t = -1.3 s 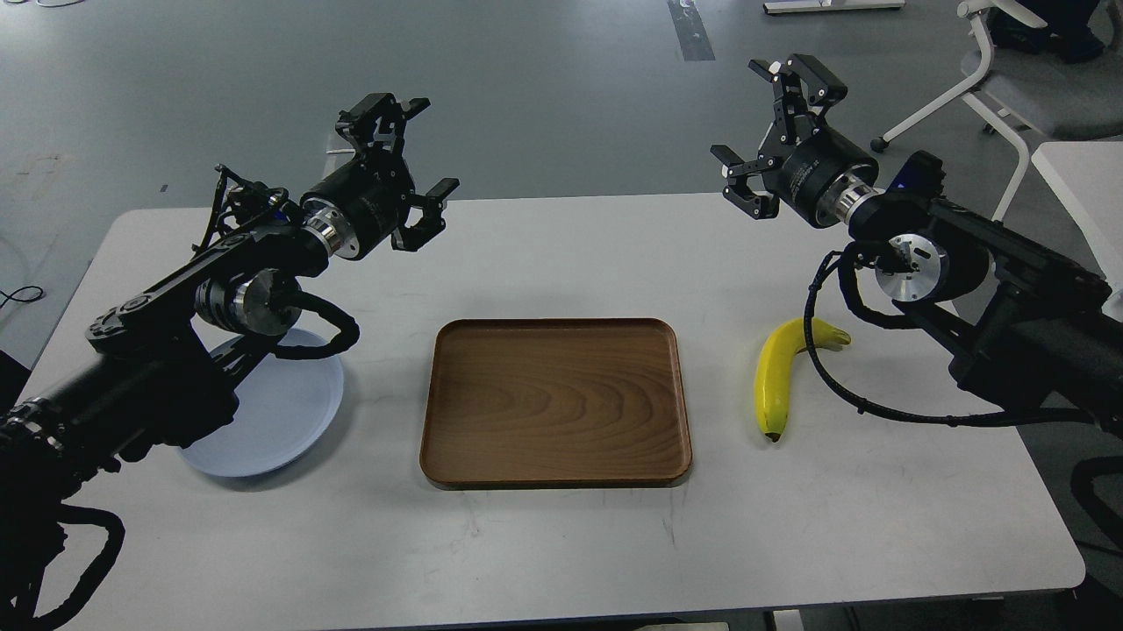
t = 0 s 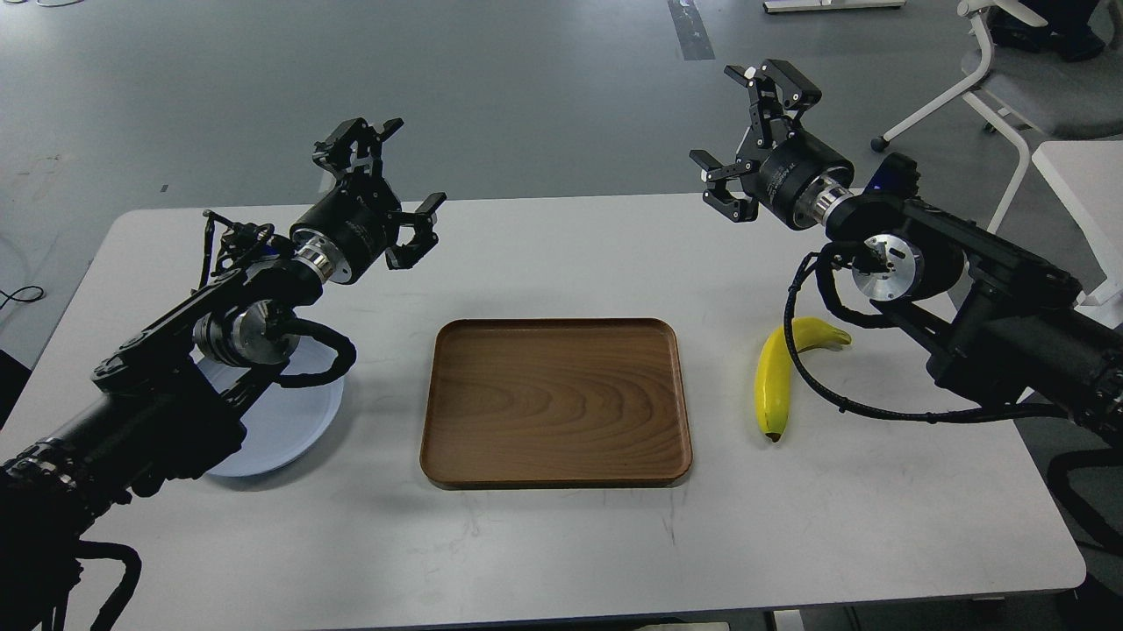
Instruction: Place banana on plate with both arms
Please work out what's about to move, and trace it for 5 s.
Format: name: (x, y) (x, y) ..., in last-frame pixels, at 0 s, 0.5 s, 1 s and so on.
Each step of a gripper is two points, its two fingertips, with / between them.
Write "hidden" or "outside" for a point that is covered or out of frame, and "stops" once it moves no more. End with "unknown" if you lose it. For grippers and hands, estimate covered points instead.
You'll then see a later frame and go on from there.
light blue plate: (258, 401) (258, 401) (258, 401) (258, 401) (258, 401) (258, 401) (258, 401) (254, 402) (265, 351) (437, 350) (555, 362)
robot's left gripper: (393, 126)/(434, 192) (394, 126)/(435, 193) (397, 124)/(437, 191) (384, 146)/(343, 163) (217, 320)/(159, 324) (187, 390)/(127, 395) (212, 387)/(164, 391) (187, 404)/(187, 404) (189, 354)/(189, 354) (380, 265)/(380, 265) (511, 318)/(511, 318)
robot's right gripper: (736, 74)/(701, 151) (725, 73)/(690, 150) (724, 76)/(689, 152) (738, 76)/(702, 152) (732, 80)/(700, 156) (730, 88)/(700, 164) (729, 92)/(699, 167) (735, 96)/(704, 170) (739, 96)/(709, 171) (819, 54)/(780, 132) (916, 37)/(866, 117)

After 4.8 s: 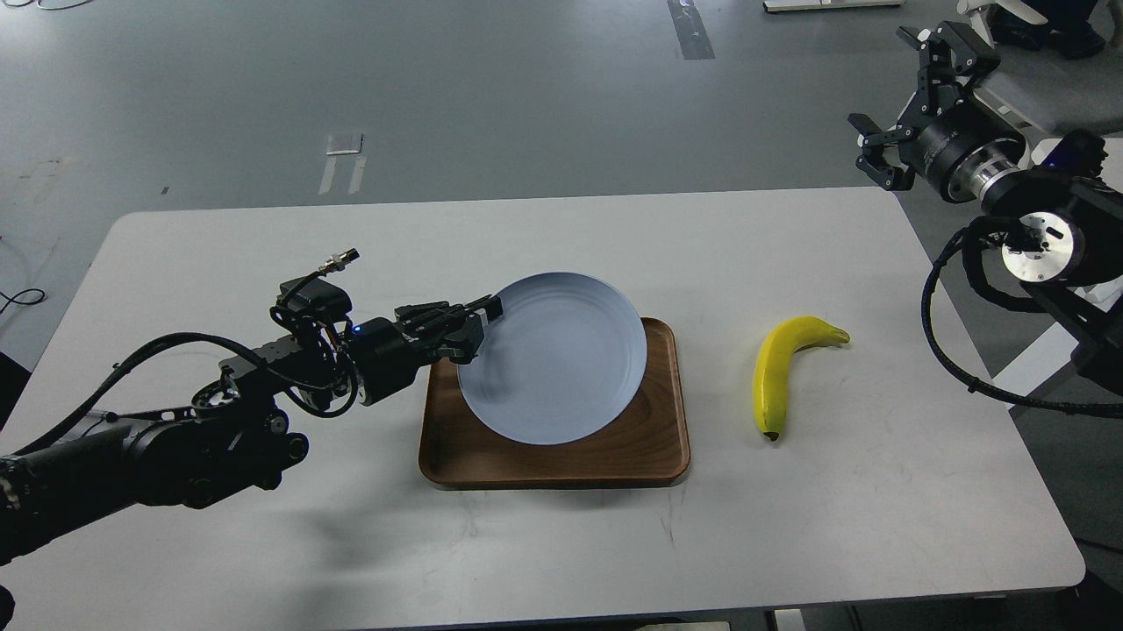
light blue plate: (553, 358) (560, 370) (575, 390) stops
yellow banana: (784, 366) (784, 366) (784, 366) (784, 366) (784, 366) (784, 366) (783, 368) (714, 295) (628, 317) (605, 363) (587, 386)
robot's left gripper: (497, 307)/(497, 307) (509, 319)/(509, 319) (538, 335)/(498, 320) (482, 166)/(444, 193) (405, 77)/(414, 149) (387, 91)/(397, 162) (384, 97)/(393, 167) (387, 109)/(395, 178) (380, 120)/(388, 187) (355, 126)/(364, 193) (344, 127)/(353, 194)
robot's right gripper: (907, 35)/(858, 114) (917, 39)/(867, 118) (917, 40)/(867, 119) (899, 77)/(872, 156) (866, 300)/(919, 324) (793, 327)/(842, 346) (772, 337)/(795, 343) (761, 306)/(761, 306) (610, 324)/(610, 324) (582, 370)/(582, 370) (564, 387)/(598, 338)

